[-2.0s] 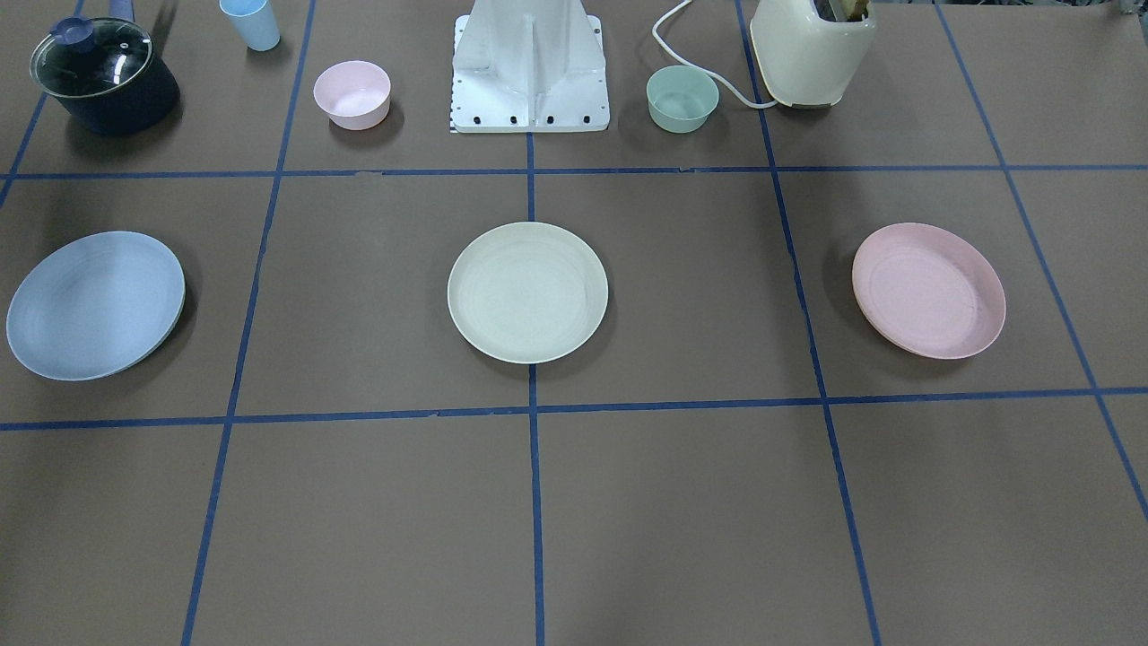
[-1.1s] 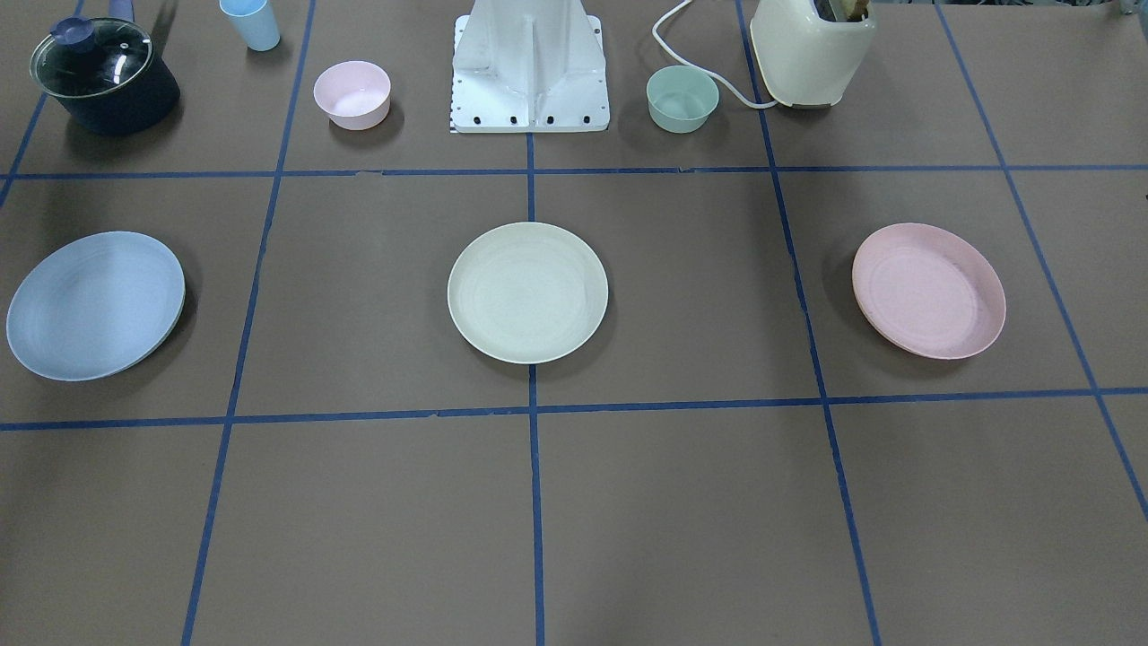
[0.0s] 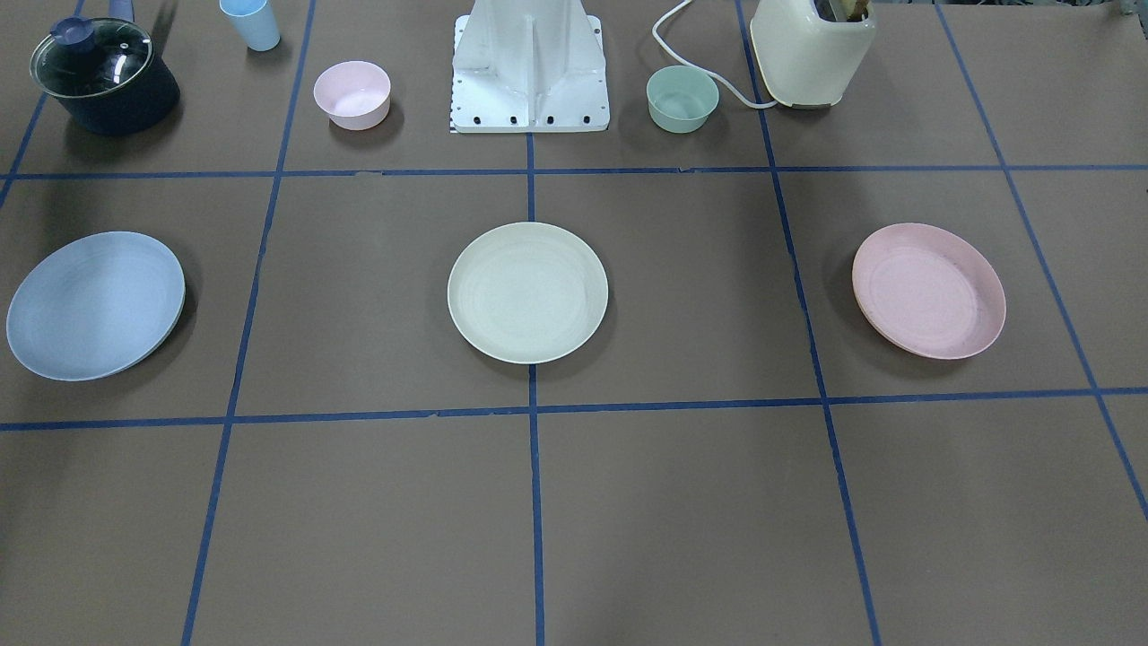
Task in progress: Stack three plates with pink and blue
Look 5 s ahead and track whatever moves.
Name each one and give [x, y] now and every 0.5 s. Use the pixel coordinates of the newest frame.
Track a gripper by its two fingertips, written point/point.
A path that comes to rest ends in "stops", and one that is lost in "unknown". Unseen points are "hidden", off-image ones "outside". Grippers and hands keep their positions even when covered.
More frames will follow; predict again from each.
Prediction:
pink plate: [929, 291] [929, 291] [929, 291] [929, 291] [929, 291] [929, 291] [928, 291] [896, 279] [810, 275] [697, 278] [608, 277]
robot's left gripper: outside outside outside [1107, 296]/[1047, 276] [1047, 305]/[993, 287] [1016, 309]/[966, 293] [1001, 308]/[973, 300] [971, 299]/[969, 298] [912, 298]/[910, 297] [777, 292]/[774, 291] [666, 288]/[663, 287]

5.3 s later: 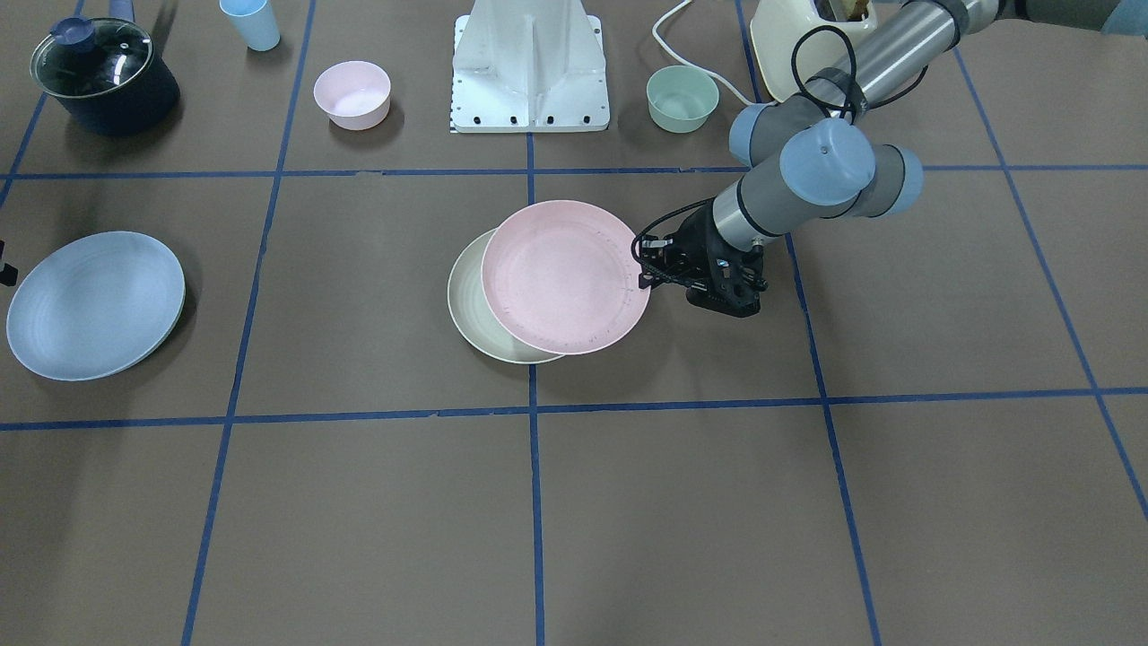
pink plate: [565, 276] [541, 275] [533, 281] [528, 288] stops
blue plate: [95, 305] [95, 305] [95, 305] [95, 305] [95, 305] [95, 305] [95, 305] [102, 305] [115, 303] [189, 303] [281, 302]
robot's left gripper: [642, 286]/[640, 285] [616, 283]/[613, 282] [605, 286]/[602, 285] [606, 289]/[591, 284] [622, 292]/[577, 277] [622, 289]/[577, 272] [622, 289]/[577, 272] [623, 289]/[578, 273] [624, 289]/[579, 273] [629, 288]/[583, 271] [676, 283]/[632, 267]
robot's right gripper: [0, 283]/outside [3, 281]/outside [4, 280]/outside [6, 280]/outside [26, 280]/outside [23, 290]/outside [18, 317]/outside [39, 317]/outside [36, 322]/[16, 326] [52, 308]/[49, 308] [114, 303]/[111, 303]

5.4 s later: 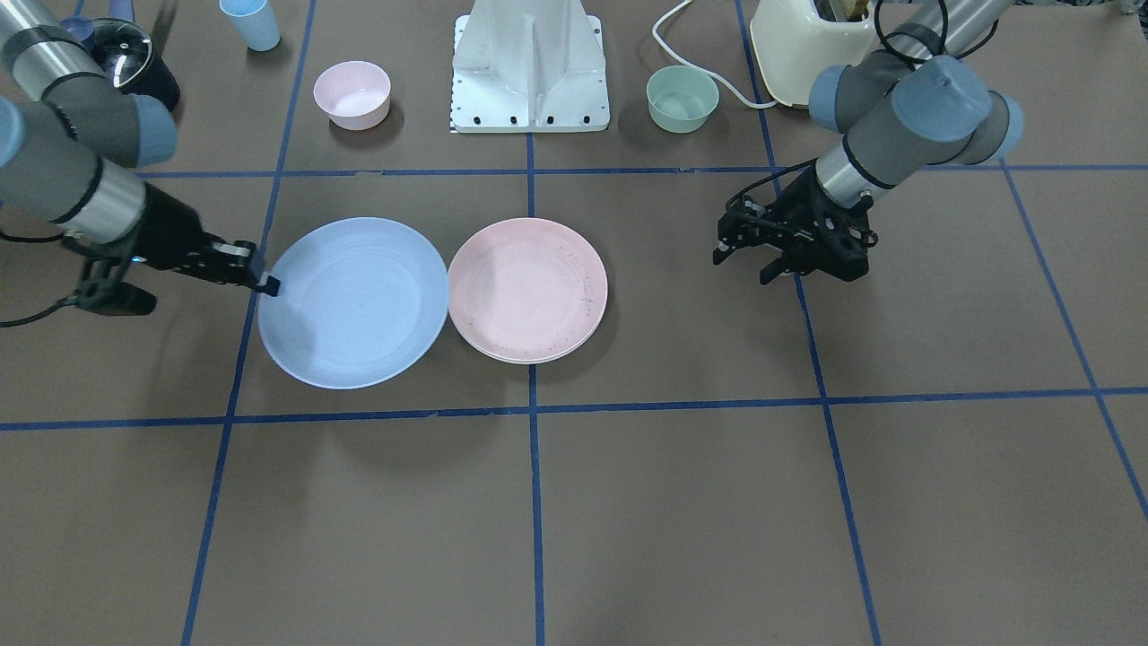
blue plate: [353, 301] [430, 286] [507, 270] [527, 272] [527, 281] stops
robot's left gripper: [757, 281]/[714, 262] [826, 280]/[783, 259] [832, 280]/[789, 258] [833, 279]/[789, 258] [832, 280]/[789, 258] [849, 284]/[805, 262] [967, 297]/[917, 273] outside/[1090, 269] outside outside outside
robot's right gripper: [271, 293]/[268, 293] [431, 263]/[428, 263] [449, 250]/[447, 250] [452, 253]/[449, 252] [463, 255]/[441, 254] [423, 276]/[374, 268] [253, 304]/[200, 298] [36, 295]/outside outside outside outside

